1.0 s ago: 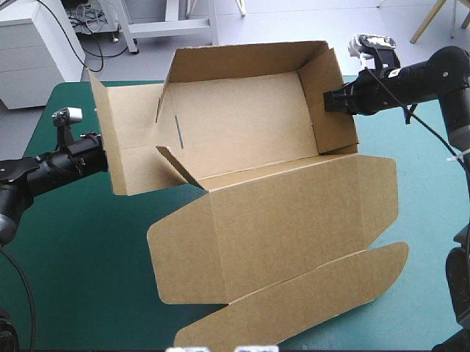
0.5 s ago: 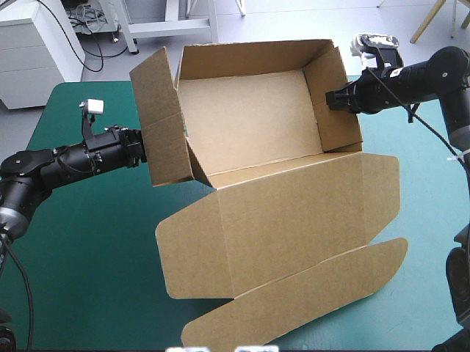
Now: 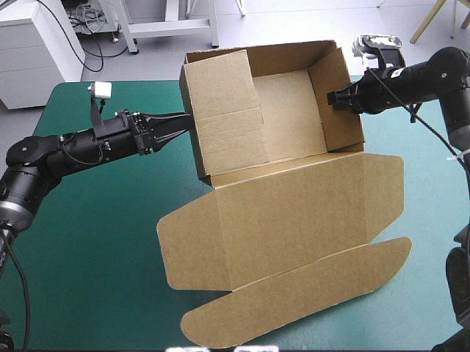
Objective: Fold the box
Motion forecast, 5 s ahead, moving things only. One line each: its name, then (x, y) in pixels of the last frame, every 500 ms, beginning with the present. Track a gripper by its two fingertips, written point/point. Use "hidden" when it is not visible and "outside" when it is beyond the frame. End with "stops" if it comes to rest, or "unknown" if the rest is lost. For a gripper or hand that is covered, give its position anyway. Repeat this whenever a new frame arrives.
brown cardboard box: (280, 191) (273, 193) (266, 195) (261, 195) (256, 192) (247, 196) (245, 209) (245, 220) (249, 221) (252, 213) (252, 210)
left gripper: (195, 117)/(196, 124) (200, 117)/(200, 123) (204, 117)/(204, 123) (206, 122)/(204, 128) (201, 131)/(198, 139) (192, 135)/(189, 142) (192, 145)/(189, 152) (196, 155)/(193, 162) (213, 147)/(210, 155) (187, 116)/(178, 136) (126, 141)/(137, 161)
right gripper: (333, 100)/(334, 107) (327, 102)/(329, 108) (321, 103)/(323, 110) (317, 104)/(319, 111) (314, 110)/(315, 117) (309, 122)/(309, 129) (306, 138)/(307, 145) (306, 149)/(307, 157) (297, 144)/(297, 152) (302, 129)/(303, 136) (308, 124)/(309, 132)

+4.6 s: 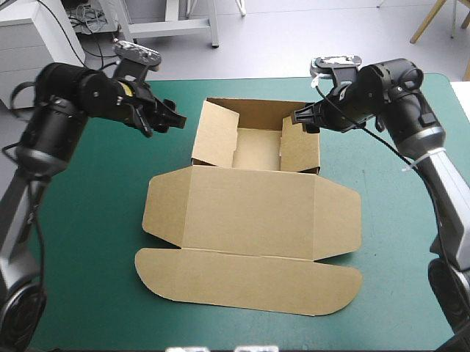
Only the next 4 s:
brown cardboard box: (252, 210) (252, 210) (252, 210) (252, 210) (276, 209) (331, 207) (366, 207) (379, 208) (392, 209)
left gripper: (173, 105)/(163, 131) (106, 156)/(126, 174) (65, 197)/(103, 210) (63, 220)/(100, 235) (63, 233)/(98, 248) (63, 233)/(98, 248) (63, 233)/(97, 247) (60, 232)/(94, 246) (57, 231)/(92, 245)
right gripper: (306, 124)/(307, 131) (309, 124)/(309, 132) (309, 129)/(309, 136) (305, 139)/(306, 146) (330, 143)/(331, 150) (392, 139)/(393, 146) (430, 134)/(430, 141) (441, 127)/(441, 134) (453, 120)/(452, 127)

